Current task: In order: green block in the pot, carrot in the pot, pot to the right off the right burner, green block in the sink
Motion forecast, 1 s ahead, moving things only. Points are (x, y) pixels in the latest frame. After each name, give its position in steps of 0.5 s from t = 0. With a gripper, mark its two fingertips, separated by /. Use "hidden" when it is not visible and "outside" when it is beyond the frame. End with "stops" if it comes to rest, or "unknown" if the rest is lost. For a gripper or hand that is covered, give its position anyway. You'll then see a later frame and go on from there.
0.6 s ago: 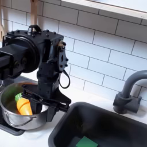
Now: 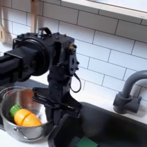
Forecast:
steel pot: (28, 115) (35, 114) (37, 114)
toy carrot: (25, 117) (31, 116) (37, 114)
gripper: (54, 118)/(55, 118) (61, 117)/(62, 117) (55, 105)/(68, 110)

